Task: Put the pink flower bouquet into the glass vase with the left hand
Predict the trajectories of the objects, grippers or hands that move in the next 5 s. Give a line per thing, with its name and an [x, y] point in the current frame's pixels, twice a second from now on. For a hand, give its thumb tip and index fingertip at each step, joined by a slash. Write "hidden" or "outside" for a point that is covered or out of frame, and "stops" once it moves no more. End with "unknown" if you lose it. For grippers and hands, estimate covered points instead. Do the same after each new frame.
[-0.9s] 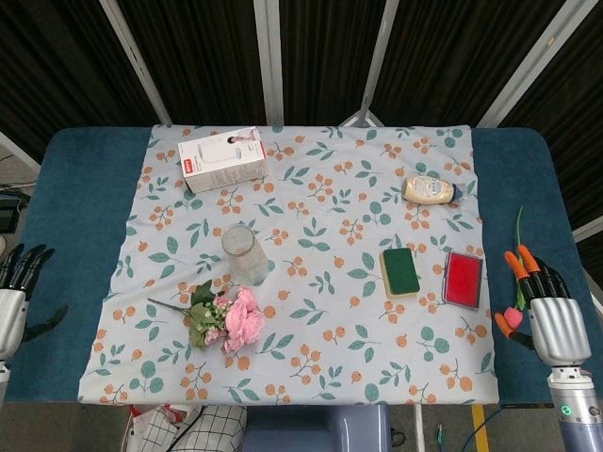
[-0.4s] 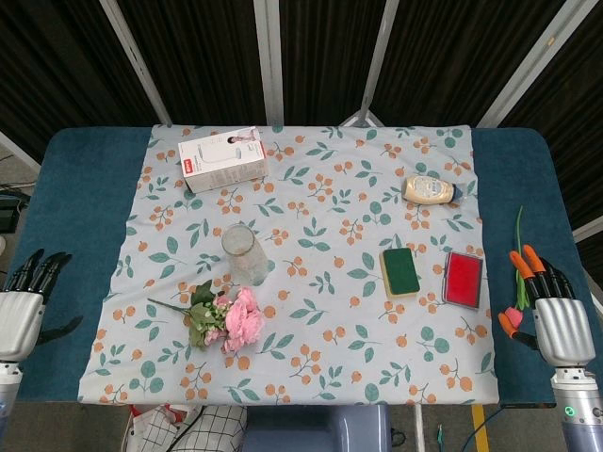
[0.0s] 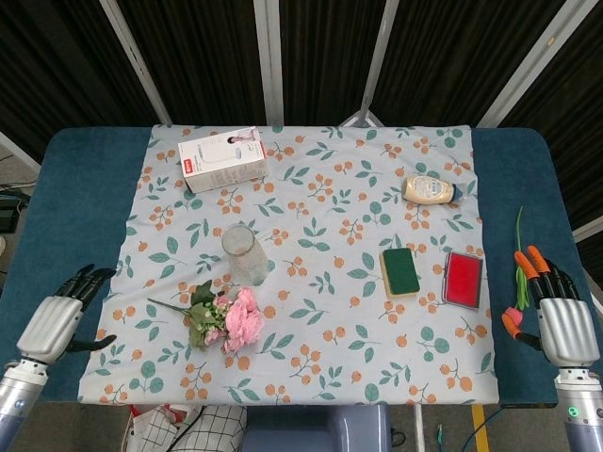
pink flower bouquet: [220, 318] [220, 318] [220, 318] [224, 320] [223, 320] [219, 322] [222, 322] [235, 317] [242, 279] [257, 225] [274, 212]
left hand: [115, 337]/[115, 272] [172, 339]/[185, 276] [206, 346]/[225, 287] [224, 349]/[248, 291] [229, 344]/[249, 299] [224, 338]/[240, 302] [225, 335]/[243, 300] [228, 333]/[253, 294] [229, 299]/[259, 245] [246, 246]/[269, 185] [268, 231]/[288, 172]
right hand: [504, 316]/[517, 253] [508, 315]/[525, 251] [514, 314]/[532, 250] [515, 314]/[533, 250] [515, 314]/[532, 250] [513, 314]/[530, 250] [512, 314]/[530, 251] [508, 316]/[527, 252] [507, 316]/[525, 252] [509, 316]/[526, 252] [517, 313]/[535, 249]

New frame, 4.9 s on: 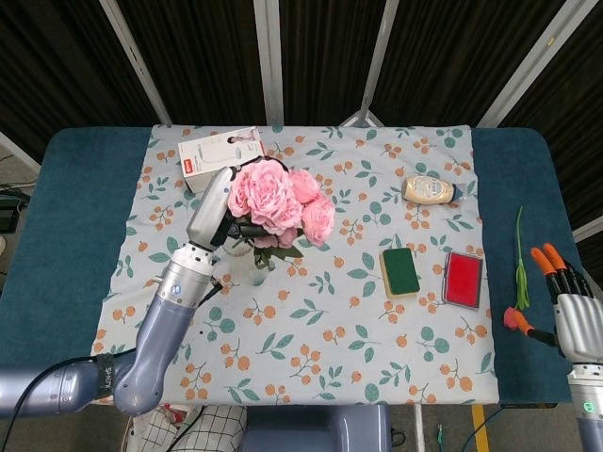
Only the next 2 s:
pink flower bouquet: [274, 212] [275, 212] [266, 212] [251, 215] [251, 218]
left hand: [268, 231]/[287, 172] [271, 231]/[289, 171] [260, 233]/[275, 165] [238, 243]/[244, 163] [236, 250]/[229, 169]

